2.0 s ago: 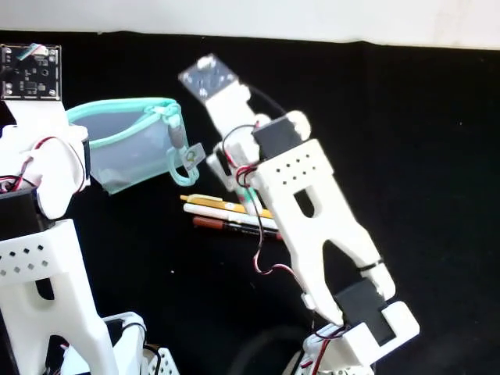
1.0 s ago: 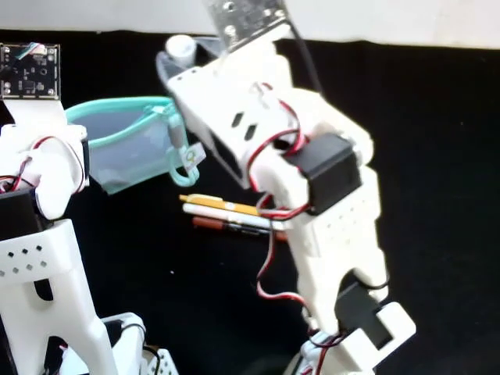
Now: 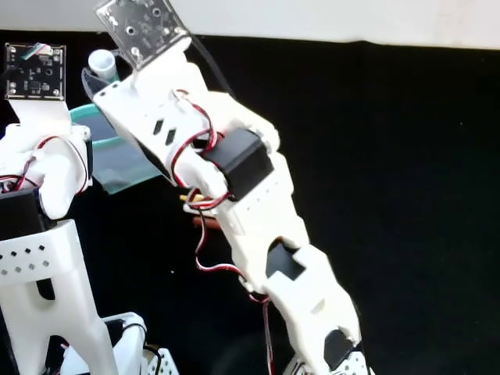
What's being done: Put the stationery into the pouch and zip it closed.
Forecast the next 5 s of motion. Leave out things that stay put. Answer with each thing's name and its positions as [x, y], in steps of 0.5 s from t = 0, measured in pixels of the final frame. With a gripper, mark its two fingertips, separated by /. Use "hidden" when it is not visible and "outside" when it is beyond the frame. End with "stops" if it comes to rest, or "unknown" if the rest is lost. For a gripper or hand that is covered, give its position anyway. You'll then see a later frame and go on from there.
white and green glue stick: [109, 75] [114, 84] [98, 73] [104, 87] [109, 100] [114, 111] [134, 142] [148, 165] stops
right gripper: [85, 70]/[112, 52] [89, 78]/[117, 61] [73, 66]/[101, 49] [82, 82]/[107, 65] [90, 98]/[114, 82] [97, 112]/[123, 93] [117, 106]/[150, 83] [167, 79]/[205, 59] [224, 75]/[264, 59] [238, 143]/[270, 125] [252, 211]/[276, 190]

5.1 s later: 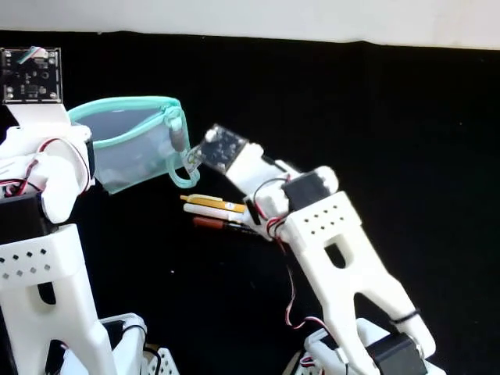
left gripper: [82, 138]/[76, 135] [78, 129]/[72, 126] [76, 124]/[70, 121] stops
right gripper: [255, 225]/[277, 203] [249, 237]/[270, 208] [240, 238]/[257, 206] [232, 230]/[246, 196] [230, 228]/[243, 198] [231, 226]/[240, 204] [234, 226]/[243, 208] [234, 228]/[241, 214] [226, 241]/[234, 223] [224, 238]/[234, 220] [221, 234]/[228, 220]

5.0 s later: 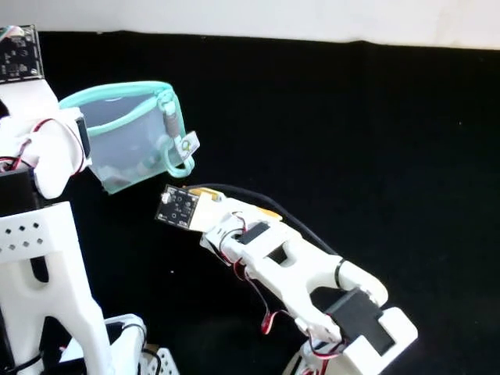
right gripper: [221, 234]/[228, 220] [224, 234]/[230, 221] [226, 225]/[233, 212] [227, 216]/[235, 202] [227, 213]/[238, 189] [226, 210]/[247, 159] [225, 207]/[253, 134] [224, 207]/[255, 134] [223, 208]/[242, 171] [223, 209]/[231, 195] [220, 199]/[227, 191]

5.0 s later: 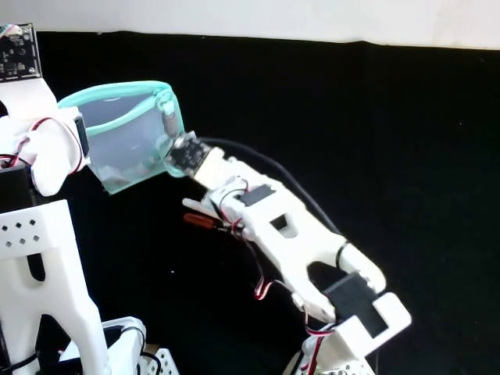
yellow pen: hidden [231, 170] [209, 112] [189, 52] [138, 17] [101, 29] [95, 58] [105, 74] [116, 91] [122, 102] hidden
right gripper: [220, 199]/[227, 191] [220, 172]/[227, 164] [196, 103]/[207, 98] [171, 33]/[188, 26] [118, 0]/[135, 0] [80, 12]/[96, 10] [74, 39]/[88, 33] [85, 59]/[98, 52] [96, 79]/[108, 71] [110, 98]/[121, 88] [129, 115]/[138, 103]

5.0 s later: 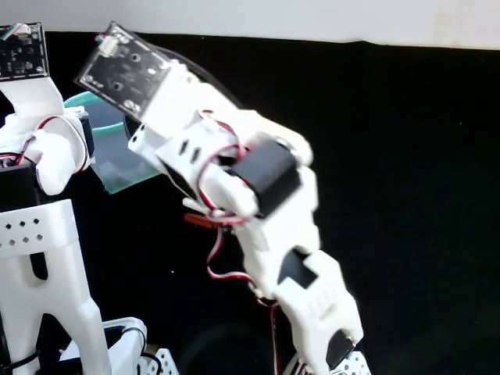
translucent teal zipper pouch: [129, 135] [135, 143] [137, 155] [138, 163] [140, 172] [143, 183] [150, 184] [153, 177] [146, 161] [133, 139] [127, 127]
yellow pen: hidden [186, 109] [195, 162] [180, 172] [167, 179] [157, 181] hidden [162, 170] [160, 163] [155, 153] [151, 148]
left gripper: [80, 122]/[73, 119] [87, 131]/[80, 128] [90, 147]/[84, 144] [89, 155]/[83, 153] [91, 164]/[84, 162] [96, 175]/[89, 174] [106, 179]/[99, 178] [109, 172]/[102, 171] [102, 154]/[95, 152] [91, 128]/[84, 126] [81, 113]/[75, 110]
right gripper: [129, 115]/[138, 103] [167, 102]/[178, 90] [177, 161]/[185, 152] [162, 172]/[169, 163] [150, 180]/[156, 170] [143, 182]/[149, 173] [139, 184]/[153, 161] [159, 185]/[177, 157] [178, 189]/[198, 161] [194, 195]/[216, 169] [213, 209]/[232, 183]

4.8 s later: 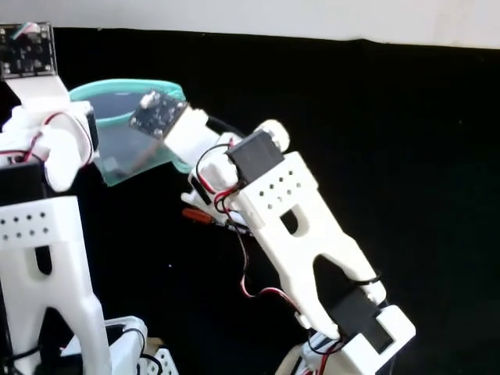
translucent teal zipper pouch: [129, 129] [124, 123] stops
pale pink pen: [230, 215] [230, 215] hidden hidden hidden hidden [241, 191] [263, 143] [245, 72] [164, 44] [104, 22]
left gripper: [84, 116]/[77, 113] [77, 107]/[71, 104] [76, 105]/[69, 102] stops
right gripper: [206, 202]/[227, 177] [223, 220]/[239, 193] [223, 219]/[236, 196] [223, 218]/[234, 199] [224, 217]/[233, 201] [226, 216]/[232, 203] [237, 196]/[244, 187] [259, 147]/[268, 141] [234, 68]/[249, 65] [145, 28]/[163, 24] [77, 1]/[100, 0]

